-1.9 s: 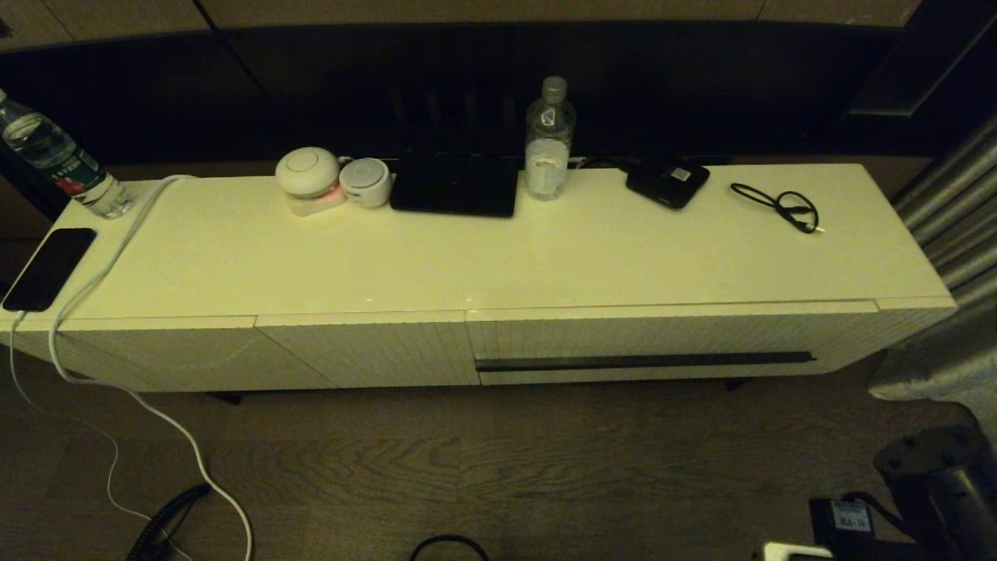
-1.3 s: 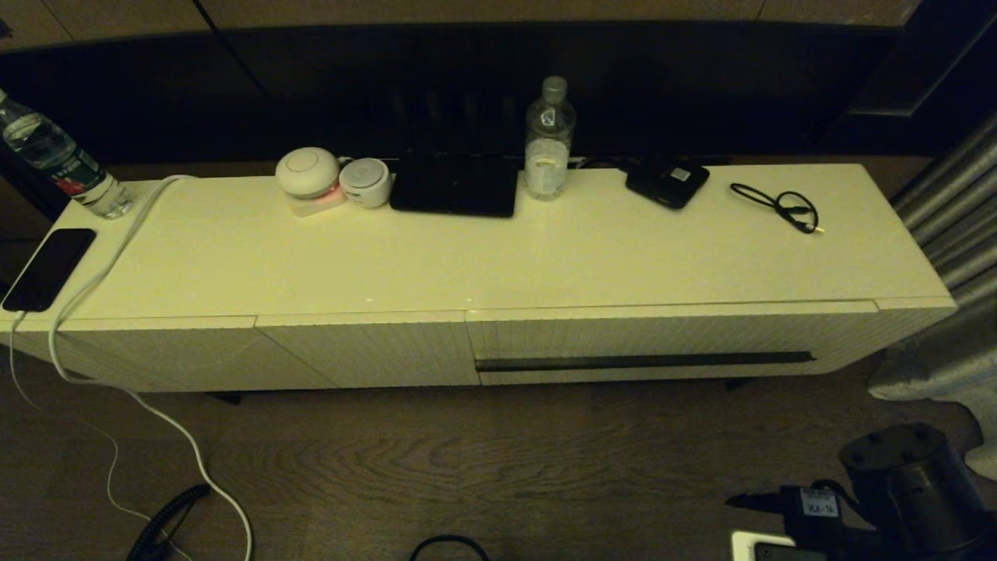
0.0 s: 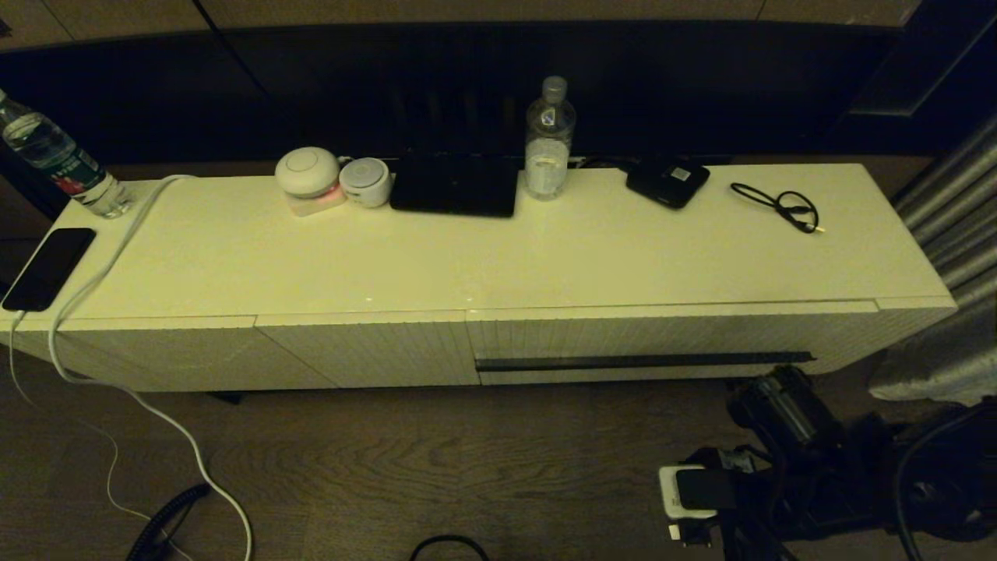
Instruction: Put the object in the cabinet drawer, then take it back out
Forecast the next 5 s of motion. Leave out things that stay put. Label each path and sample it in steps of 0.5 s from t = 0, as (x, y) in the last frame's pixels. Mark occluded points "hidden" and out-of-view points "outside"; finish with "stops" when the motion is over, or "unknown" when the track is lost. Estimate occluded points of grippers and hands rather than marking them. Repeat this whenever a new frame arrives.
robot's right gripper: (690, 511) (697, 485) (697, 467) (693, 452) (694, 441) (692, 426) (689, 413) (682, 402) (675, 385) (670, 384) (670, 375)

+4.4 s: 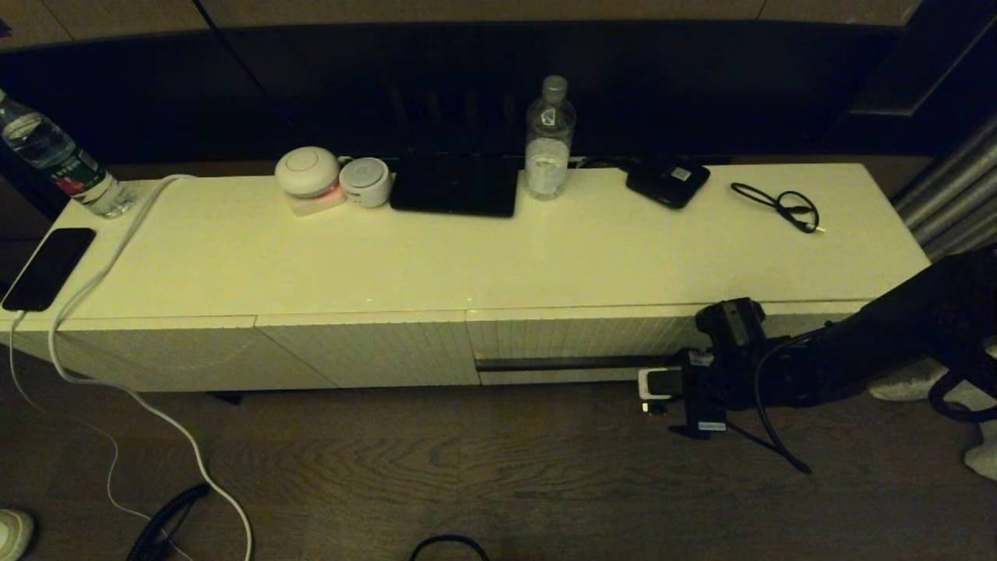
white cabinet drawer: (667, 333) (667, 333) (667, 333) (667, 333) (667, 337) (671, 350) (675, 363) stops
black folding umbrella: hidden hidden hidden hidden hidden (665, 316) (670, 337) stops
robot's right gripper: (671, 386) (670, 375) (667, 370) (668, 376) (674, 396) (688, 430) (704, 461) (718, 464) (802, 490) (892, 482) (785, 386)

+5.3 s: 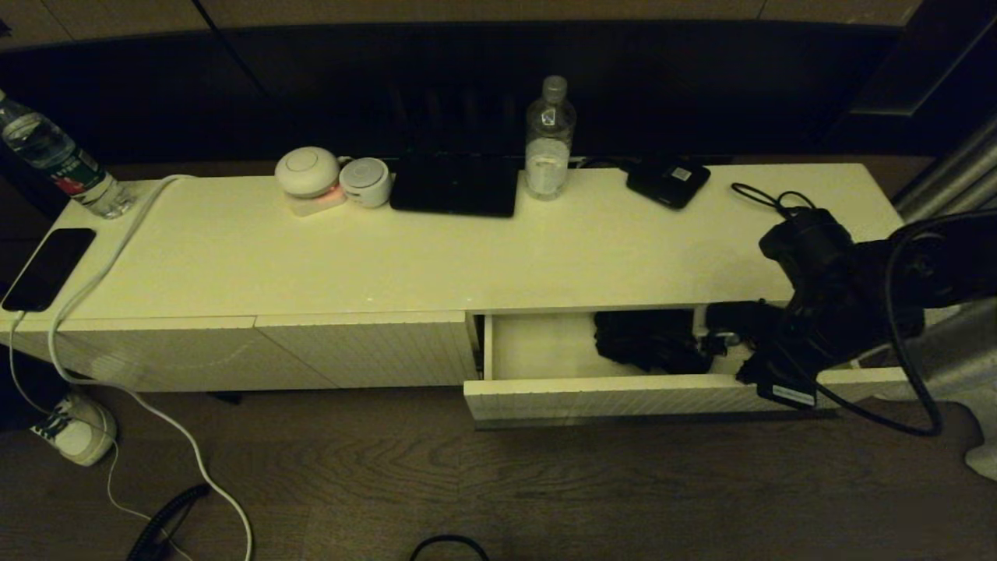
white cabinet drawer: (675, 363) (673, 357) (673, 358) (675, 360) (675, 360) (675, 361) (676, 370) (679, 382) stops
black folding umbrella: (670, 337) (665, 326) (667, 329) (668, 332) (668, 332) (669, 334) (672, 347) (676, 366) stops
robot's right gripper: (746, 367) (743, 356) (757, 355) (767, 346) (757, 338) (743, 337) (757, 378) (786, 426) (793, 447) (790, 415) (793, 354)

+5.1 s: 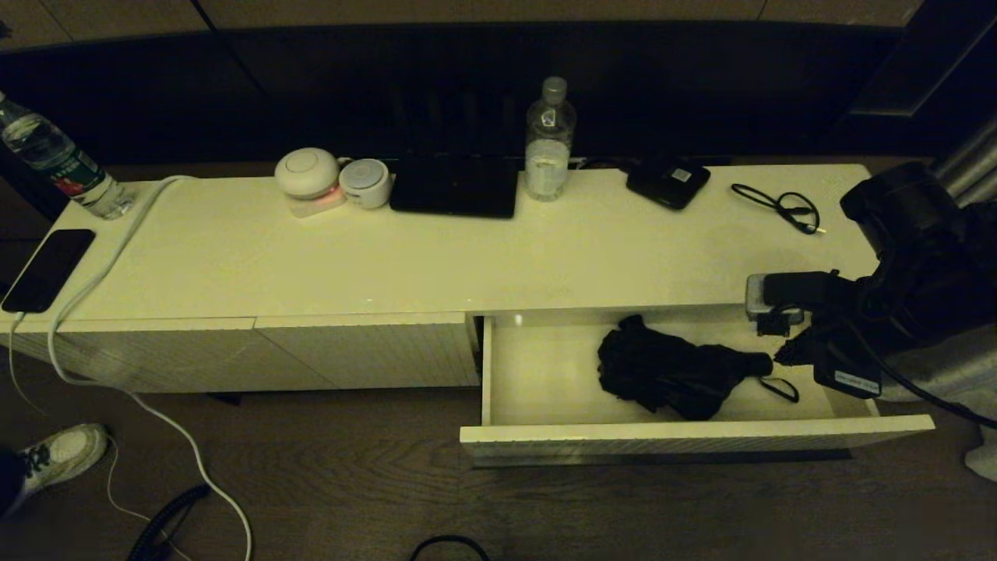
robot's right gripper: (790, 351) (777, 365) (751, 375) (741, 366) (735, 363) (724, 365) (712, 365) (706, 374) (705, 380) (706, 385) (718, 386)

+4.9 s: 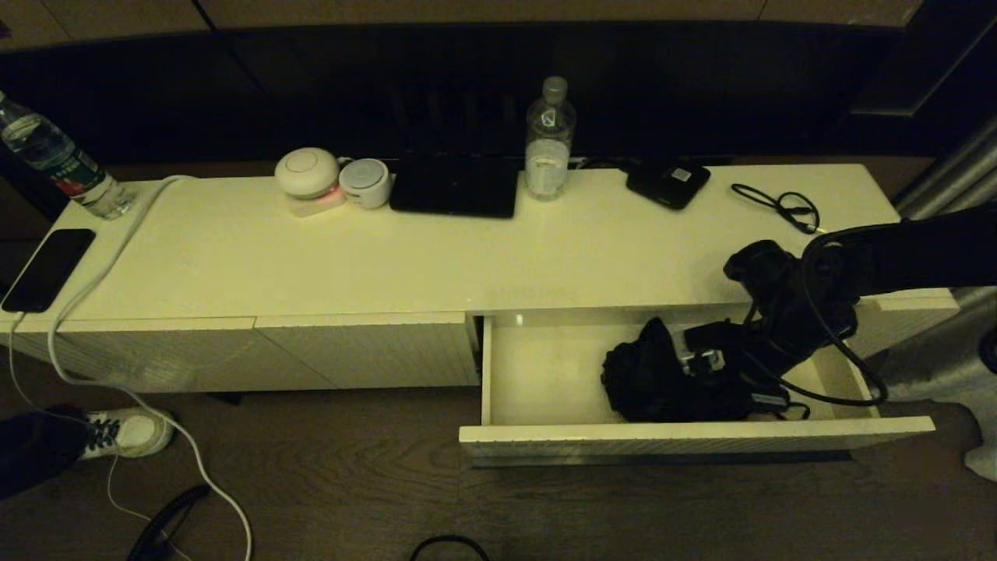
black folding umbrella: (685, 383) (699, 382) (717, 370) (737, 358) (724, 309) (692, 272) (668, 248) (667, 241) (677, 243) (688, 246) (692, 247)
robot's right gripper: (716, 387) (732, 381) (756, 370) (789, 344) (779, 270) (735, 215) (693, 190) (701, 200) (735, 193) (733, 203) (733, 202)

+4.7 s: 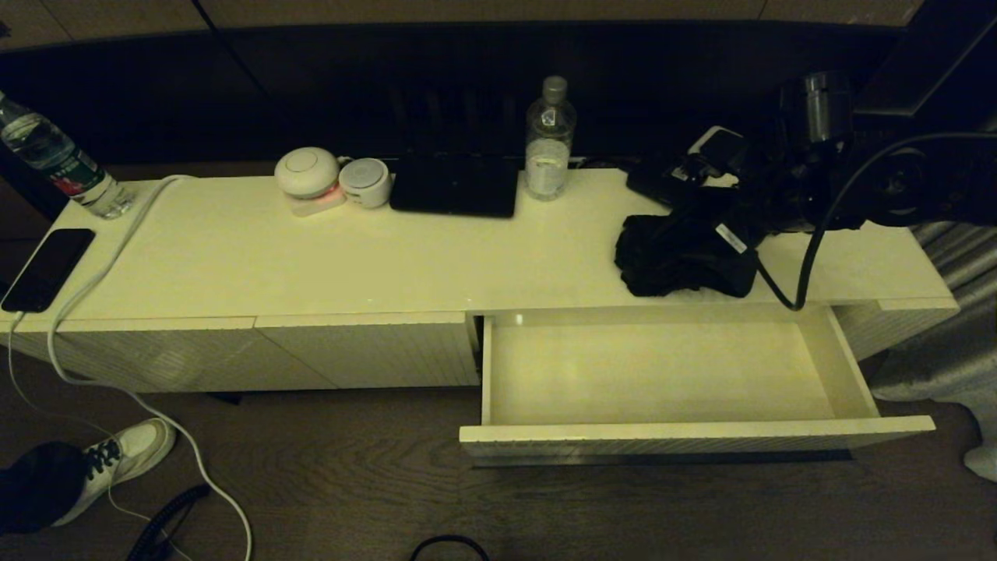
robot's right gripper: (732, 207) (735, 200) (744, 197) (776, 177) (856, 269) (942, 482) outside (824, 527) (787, 504) (763, 461) (755, 436)

